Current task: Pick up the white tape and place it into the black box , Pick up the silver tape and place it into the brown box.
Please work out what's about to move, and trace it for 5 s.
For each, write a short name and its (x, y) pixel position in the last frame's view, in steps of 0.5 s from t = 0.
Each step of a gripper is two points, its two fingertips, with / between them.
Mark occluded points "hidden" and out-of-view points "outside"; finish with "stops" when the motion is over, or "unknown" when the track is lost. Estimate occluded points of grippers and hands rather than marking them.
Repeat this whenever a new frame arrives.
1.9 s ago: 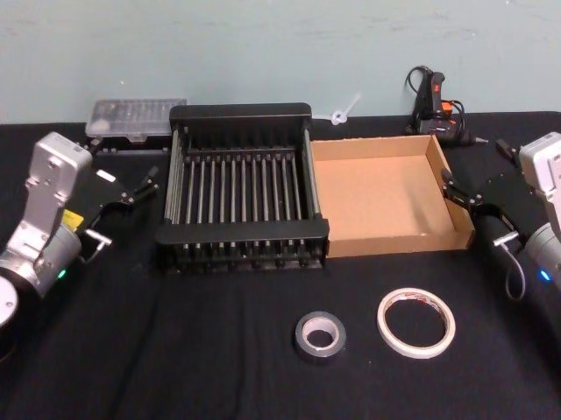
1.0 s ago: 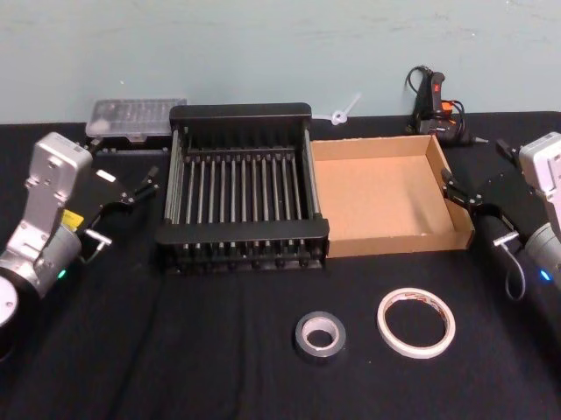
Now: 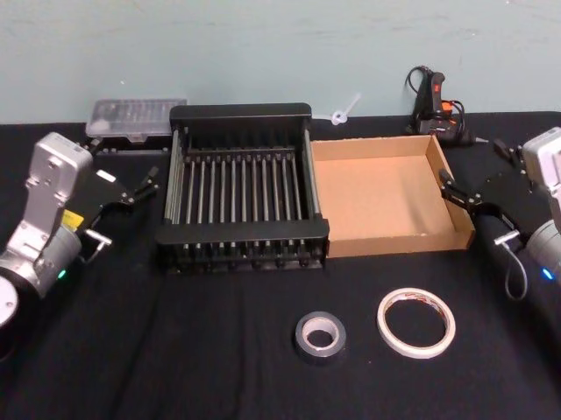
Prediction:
robot's right gripper: (443, 169)/(493, 144) (445, 179)/(493, 153) (455, 205)/(500, 178) (447, 258)/(487, 229) (436, 292)/(472, 262) (429, 310)/(464, 278) (428, 317)/(462, 285) (427, 320)/(460, 289) (426, 321)/(459, 289) (426, 321)/(459, 289) (431, 315)/(454, 293)

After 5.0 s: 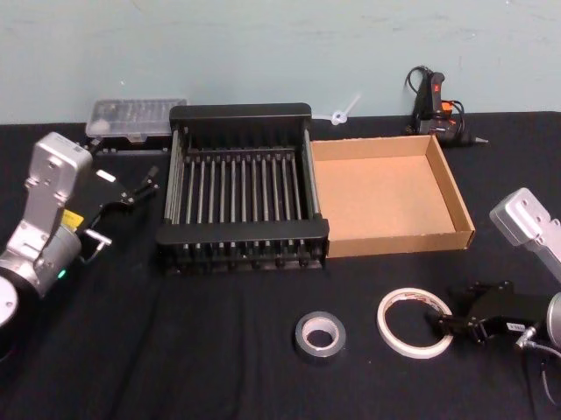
white tape roll: (416, 323) (424, 325) (430, 331) (430, 328) (426, 296) (410, 254) (382, 230) (353, 209) (324, 189) (296, 179) (274, 171)
robot's right gripper: (431, 315)/(453, 294) (441, 307)/(448, 301) (443, 306)/(447, 303) (443, 305)/(447, 301) (441, 275)/(445, 271) (425, 230)/(430, 227) (399, 198)/(404, 195) (375, 172)/(379, 168) (338, 164)/(342, 161) (306, 153)/(310, 149) (284, 145)/(288, 142)

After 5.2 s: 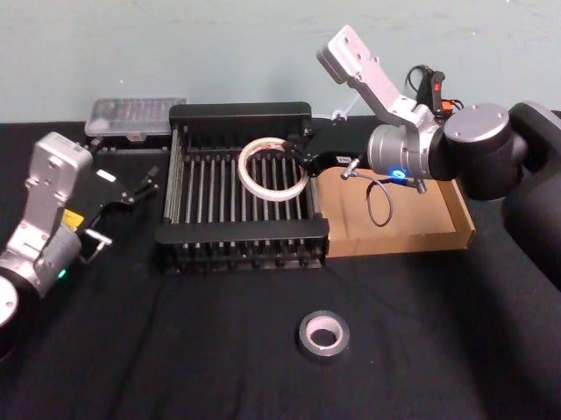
white tape roll: (273, 170) (274, 180) (274, 202) stops
robot's right gripper: (285, 145)/(289, 142) (283, 147)/(290, 140) (275, 155)/(296, 133) (270, 161)/(301, 128) (272, 159)/(303, 127) (301, 156)/(335, 125) (347, 189)/(380, 154) (353, 247)/(380, 206) (331, 290)/(354, 248) (326, 318)/(345, 272) (319, 329)/(336, 282)

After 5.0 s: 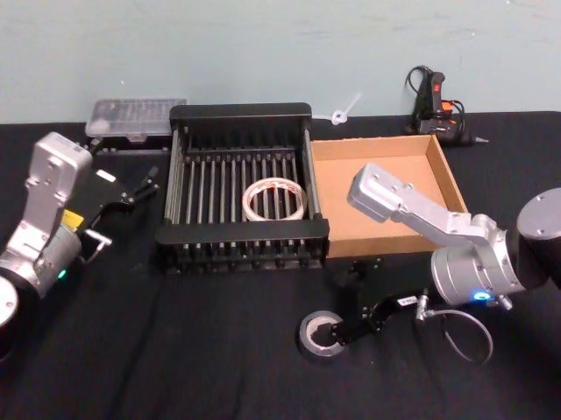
silver tape roll: (323, 337) (323, 337) (323, 337) (322, 339) (322, 340) (323, 340) (323, 338) (325, 333) (336, 315) (360, 262) (381, 201)
robot's right gripper: (319, 329)/(336, 282) (317, 334)/(333, 287) (312, 339)/(328, 292) (313, 342)/(330, 295) (314, 342)/(330, 295) (315, 335)/(327, 301) (321, 323)/(325, 311) (322, 321)/(325, 313) (332, 303)/(336, 295) (367, 242)/(372, 236) (385, 190)/(391, 185)

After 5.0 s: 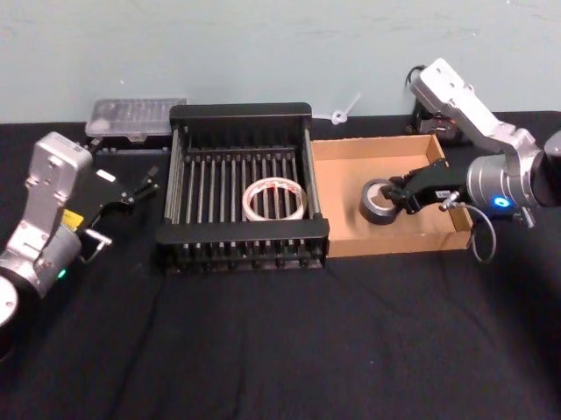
robot's right gripper: (385, 190)/(391, 185) (387, 185)/(394, 180) (387, 184)/(394, 179) (379, 189)/(398, 176) (372, 195)/(405, 171) (373, 194)/(407, 169) (397, 161)/(440, 137) (406, 170)/(451, 149) (406, 178)/(451, 157) stops

